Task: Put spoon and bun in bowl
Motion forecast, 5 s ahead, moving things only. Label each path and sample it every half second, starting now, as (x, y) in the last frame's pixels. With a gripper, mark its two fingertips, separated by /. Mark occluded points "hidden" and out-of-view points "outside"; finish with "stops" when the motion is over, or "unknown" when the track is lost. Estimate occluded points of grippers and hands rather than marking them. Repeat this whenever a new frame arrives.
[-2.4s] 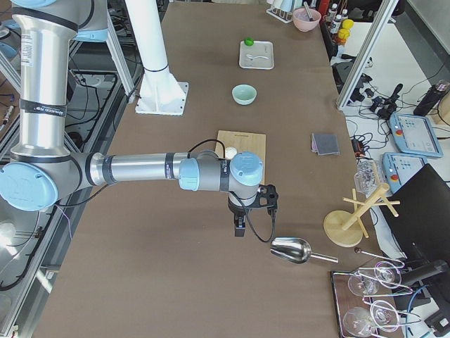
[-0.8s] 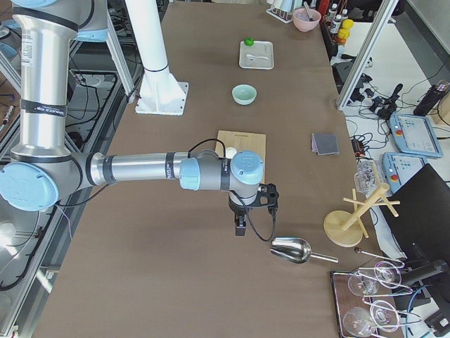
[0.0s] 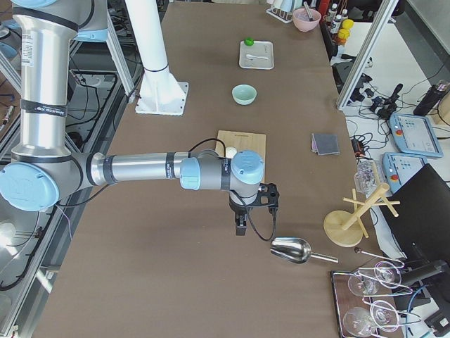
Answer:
robot's left gripper: outside outside outside outside/(256, 2) (263, 7)/(260, 12) (267, 23)/(265, 29) (264, 35)/(263, 42) (262, 46)/(261, 54) (261, 54)/(260, 61) stops
robot's right gripper: (239, 206)/(239, 230) (239, 206)/(239, 230) (239, 206)/(239, 230) (240, 205)/(241, 229) (241, 203)/(242, 227) (248, 188)/(252, 212) (252, 178)/(258, 200) (257, 166)/(261, 187) (259, 157)/(261, 177) (259, 155)/(262, 175) (261, 148)/(263, 167)

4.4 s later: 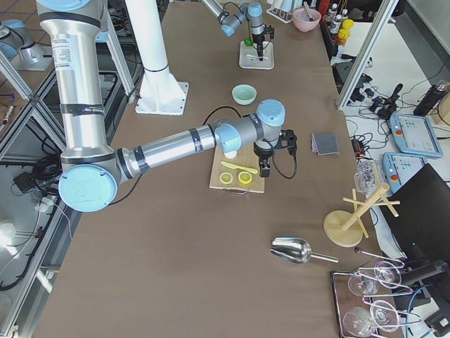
white spoon: (257, 57) (259, 55) (261, 52) (263, 55) (264, 60) (264, 63) (263, 64) (262, 68) (259, 76) (256, 84) hidden
white bun: (231, 152) (231, 152) (231, 152) (231, 152) (231, 152) (230, 152) (230, 151) (232, 147) (236, 137) (241, 126) (242, 124)
robot's left gripper: (260, 57)/(260, 62) (261, 58)/(261, 59) (265, 54)/(265, 55) (270, 56)/(270, 57) (270, 62)/(271, 63) (268, 67)/(269, 68) (268, 67)/(268, 68) (268, 68)/(269, 70) (268, 79)/(269, 80) (260, 87)/(260, 88) (254, 88)/(254, 89)
robot's right gripper: (259, 155)/(262, 175) (261, 149)/(263, 169) (259, 139)/(263, 157) (248, 132)/(251, 148) (238, 135)/(241, 150) (234, 141)/(236, 155) (230, 147)/(232, 159) (230, 144)/(231, 150) (236, 131)/(236, 134) (240, 124)/(241, 126) (242, 121)/(242, 124)

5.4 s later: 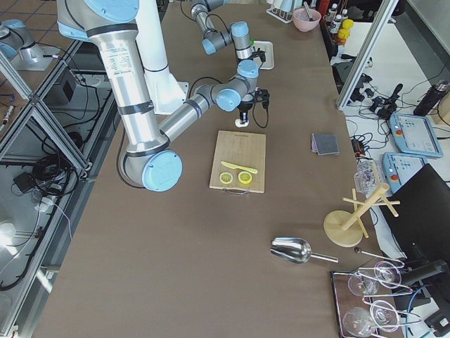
white bun: (242, 123) (244, 111) (247, 100) (249, 89) (246, 90) (243, 92) (239, 94) hidden hidden hidden hidden
robot's left gripper: (250, 90)/(251, 92) (253, 85)/(254, 89) (268, 65)/(268, 73) (280, 43)/(278, 52) (283, 29)/(282, 38) (285, 27)/(284, 37) (286, 28)/(285, 37) (286, 27)/(285, 36) (285, 27)/(283, 36) (282, 12)/(280, 21) outside/(274, 6)
robot's right gripper: (242, 121)/(242, 123) (242, 118)/(243, 121) (244, 101)/(244, 104) (248, 88)/(249, 90) (253, 84)/(254, 86) (249, 82)/(250, 88) (247, 78)/(248, 91) (252, 89)/(256, 102) (268, 122)/(272, 136) (280, 146)/(282, 164) (274, 180)/(281, 202)

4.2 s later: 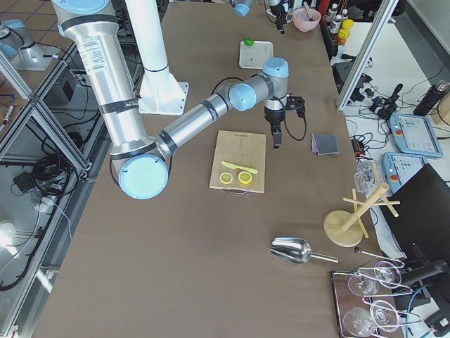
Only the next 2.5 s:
robot's left gripper: (284, 25)/(281, 34) (281, 5)/(279, 15) outside/(269, 5) outside stops
robot's right gripper: (273, 131)/(276, 147) (281, 153)/(284, 171) (268, 193)/(274, 216) (258, 211)/(261, 236) stops

